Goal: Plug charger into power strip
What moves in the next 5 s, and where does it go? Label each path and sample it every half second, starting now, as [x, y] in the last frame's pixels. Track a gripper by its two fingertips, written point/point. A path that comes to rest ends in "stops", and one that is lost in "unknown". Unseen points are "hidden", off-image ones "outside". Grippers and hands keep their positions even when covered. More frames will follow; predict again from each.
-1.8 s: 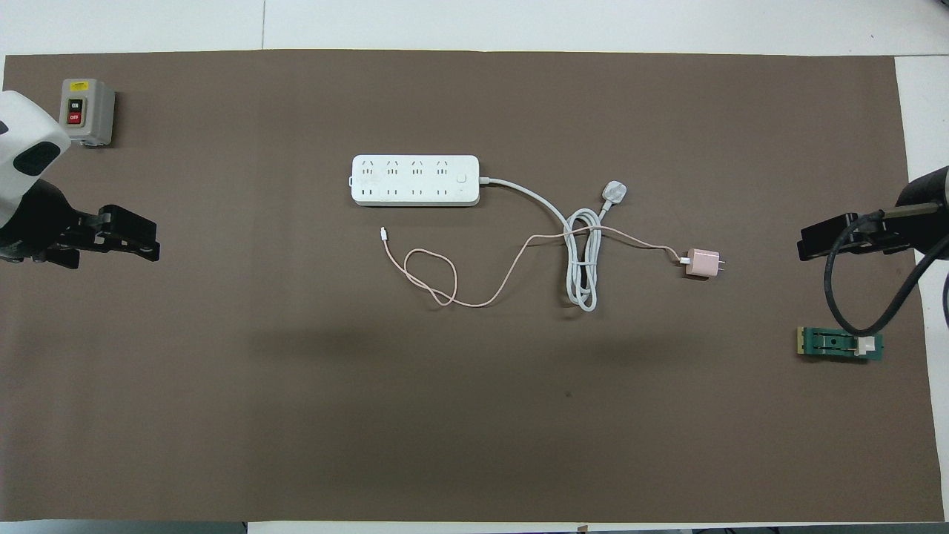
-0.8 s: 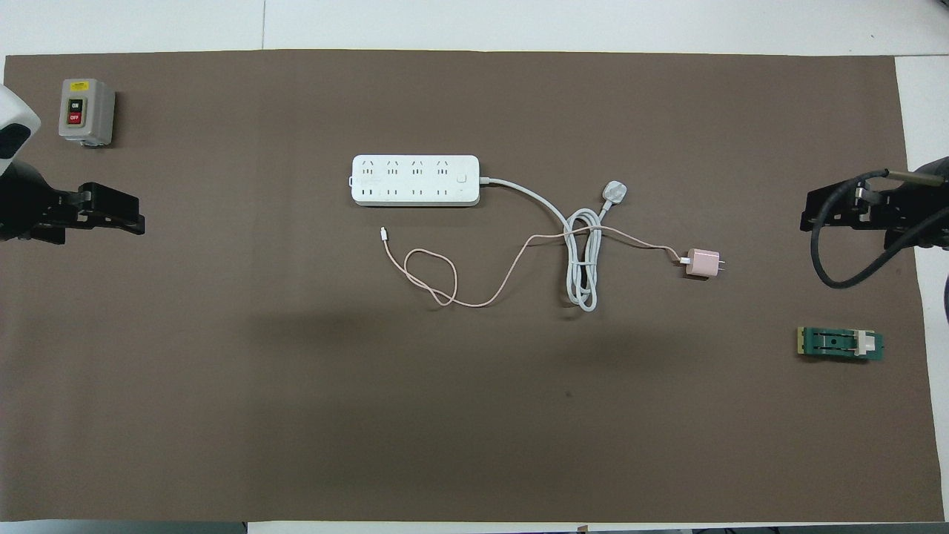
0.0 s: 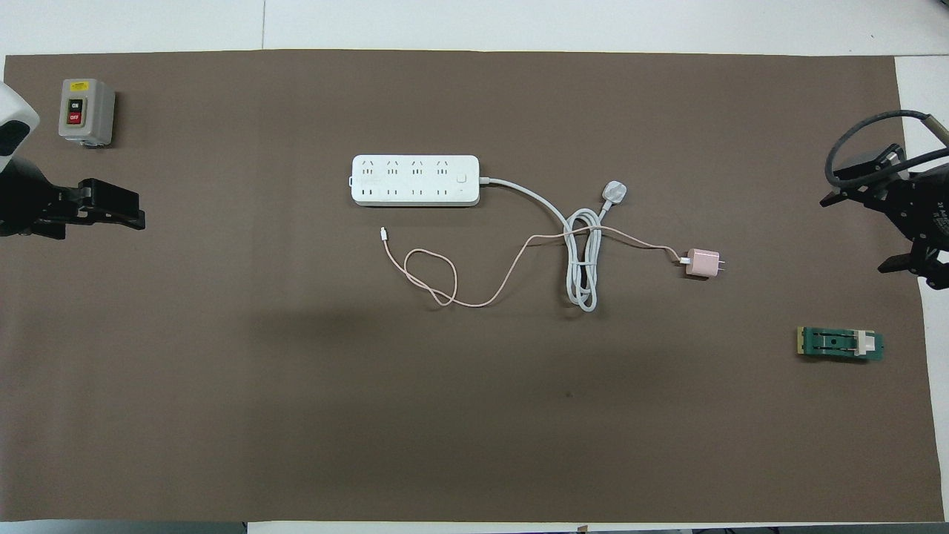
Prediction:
robot's right gripper: [882, 264]/[830, 202] [875, 272]/[840, 201] [851, 275]/[839, 204] [820, 258]/[822, 192] [790, 260]/[790, 199] [774, 265]/[767, 208] [751, 261]/[743, 207] [734, 272]/[730, 219] [724, 283]/[722, 231] [716, 284]/[717, 233] [710, 286]/[713, 235]

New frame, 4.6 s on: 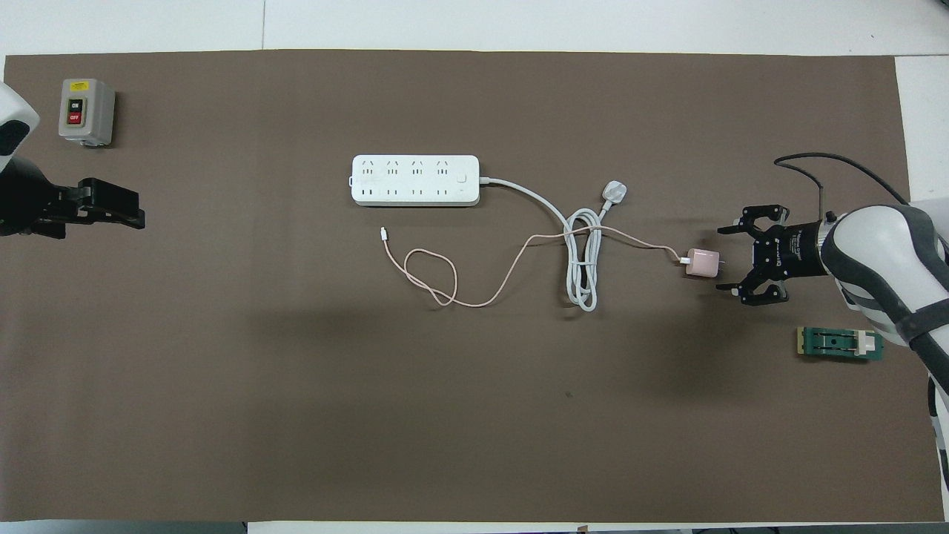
pink charger with cable: [703, 263] [703, 263] [703, 263] [703, 263] [703, 263] [703, 263] [702, 266] [705, 256] [717, 210] [716, 182] [647, 172]
robot's right gripper: [714, 284]/[716, 233] [709, 287]/[712, 236] [702, 290]/[706, 240] [702, 293]/[705, 243] [704, 296]/[707, 245] [707, 294]/[711, 245] [702, 286]/[706, 251] [702, 277]/[705, 252] [719, 227]/[722, 198] [710, 196]/[716, 164] [655, 189]/[660, 156]

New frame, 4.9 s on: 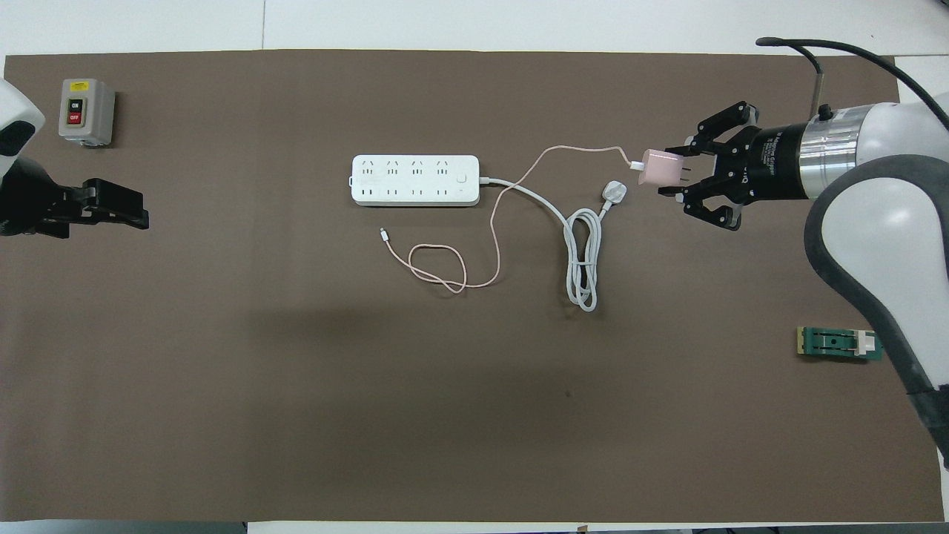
pink charger with cable: [661, 168] [605, 186] [555, 208] [513, 229] [491, 238] [454, 203] [435, 202] [422, 202] [419, 204] stops
robot's left gripper: [139, 220]/[64, 229] [180, 209]/[121, 227] [227, 158]/[208, 200] [243, 131]/[255, 179] [244, 151]/[265, 190] [298, 166]/[314, 201] [312, 181]/[327, 216] [352, 193]/[362, 219] [386, 192]/[391, 215] [396, 186]/[399, 209] [405, 190]/[406, 210]
robot's right gripper: [663, 190]/[668, 156] [626, 201]/[629, 166] [562, 226]/[561, 190] [518, 249]/[515, 214] [497, 253]/[495, 217] [462, 221]/[462, 187] [431, 221]/[430, 188] [432, 218]/[431, 185] [428, 221]/[428, 188] stops

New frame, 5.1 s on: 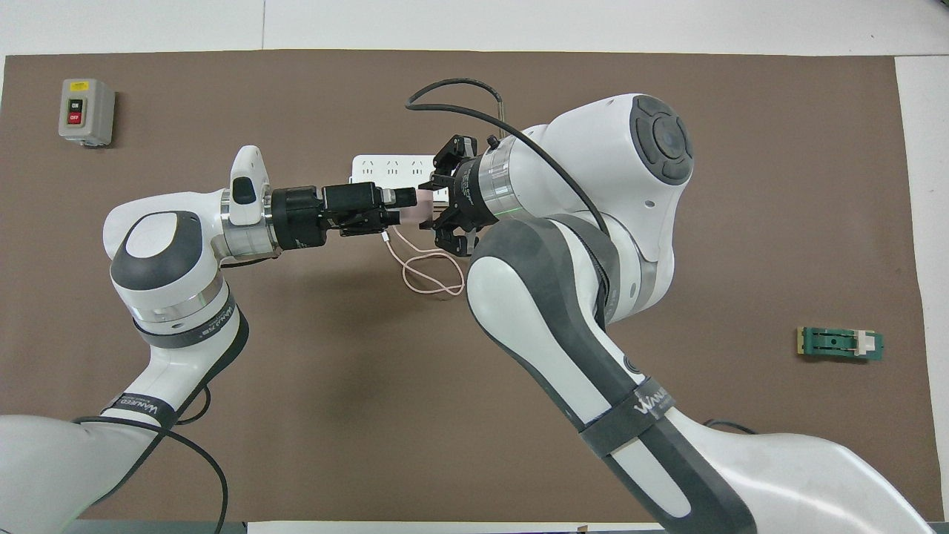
pink charger with cable: [415, 206] [415, 206] [415, 206] [408, 209] [376, 225] [365, 239] hidden hidden hidden [378, 177] [368, 178]
robot's left gripper: [411, 193]/[411, 211] [417, 196]/[416, 209] [419, 200]/[419, 206] [415, 204]/[415, 209] [383, 226]/[379, 226] [367, 249]/[356, 238] [374, 259]/[371, 239] [338, 203]/[345, 183] [345, 179]/[353, 160] [367, 180]/[373, 162] [358, 185]/[362, 166]
robot's right gripper: [426, 223]/[425, 191] [426, 223]/[425, 191] [425, 223]/[425, 191] [422, 227]/[421, 191] [429, 239]/[428, 173] [439, 232]/[438, 165] [530, 215]/[514, 146] [664, 212]/[623, 154] [759, 211]/[693, 181] [819, 230]/[743, 221] [864, 235]/[784, 229]

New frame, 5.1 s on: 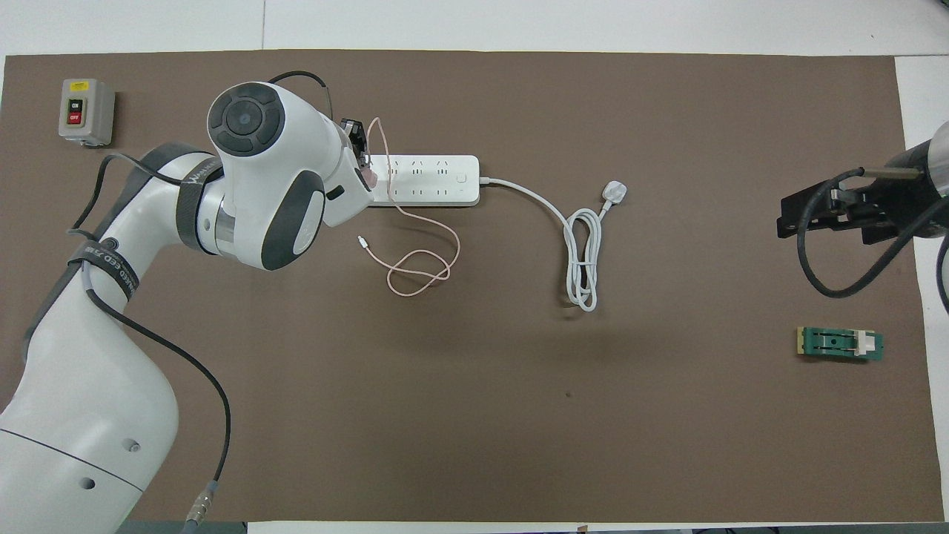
robot's right gripper: [867, 234]/[786, 229] [882, 230]/[802, 234] [882, 227]/[804, 237] [897, 226]/[816, 237] stops

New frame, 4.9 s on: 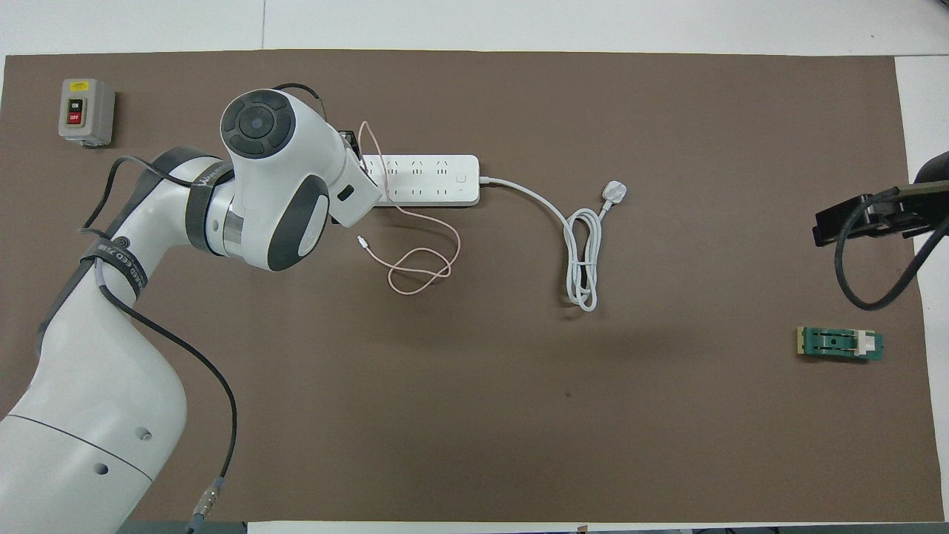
robot's left gripper: [359, 196]/[359, 177] [360, 195]/[360, 177] [362, 197]/[362, 179] [363, 196]/[363, 179] [363, 195]/[364, 178] [363, 196]/[364, 179] [367, 203]/[368, 176] [349, 187]/[348, 133] [289, 185]/[274, 125] [224, 213]/[162, 175] [141, 185]/[59, 189]

